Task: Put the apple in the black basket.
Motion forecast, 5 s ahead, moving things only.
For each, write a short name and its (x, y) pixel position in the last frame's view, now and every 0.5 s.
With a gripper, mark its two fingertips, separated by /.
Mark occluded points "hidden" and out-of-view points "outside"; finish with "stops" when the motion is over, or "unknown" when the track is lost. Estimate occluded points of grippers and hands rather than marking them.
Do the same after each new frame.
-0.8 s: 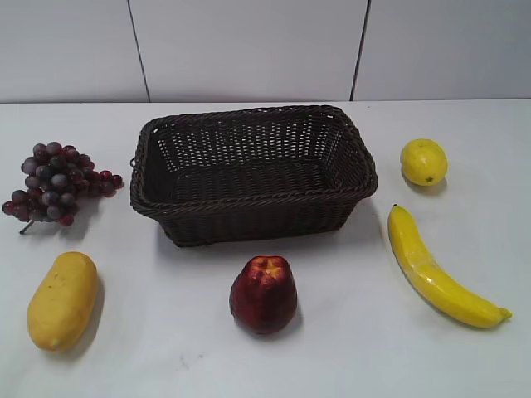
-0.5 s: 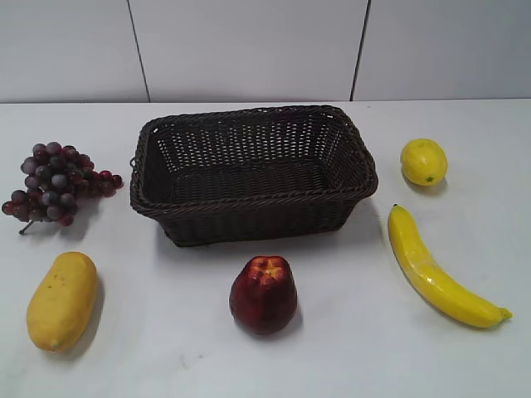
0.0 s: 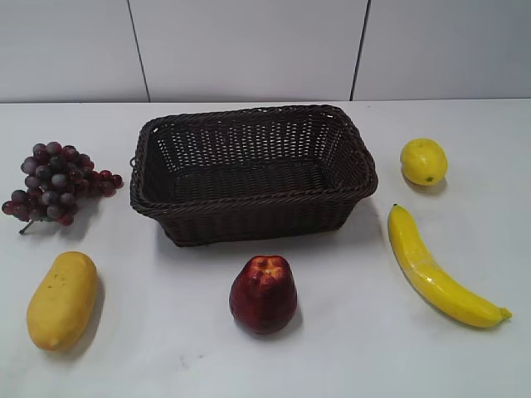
red apple: (263, 295) (263, 295) (263, 295) (263, 295) (264, 293) (259, 285) (255, 149) (249, 100) (245, 165) (245, 172) (245, 172)
robot's left gripper: outside outside/(33, 90) (203, 217)/(237, 264) (255, 246)/(287, 305) (264, 266)/(291, 324) (262, 275)/(285, 324) (270, 113)/(305, 157) (235, 91)/(267, 114) (244, 165)/(272, 188) (243, 147)/(277, 174) (197, 65)/(238, 94)

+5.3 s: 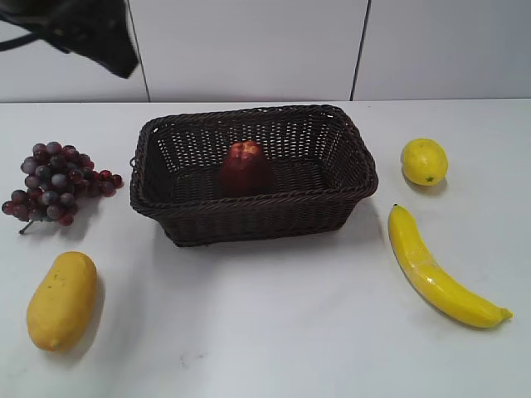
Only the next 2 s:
robot's left gripper: (84, 48)/(132, 71) outside outside stops

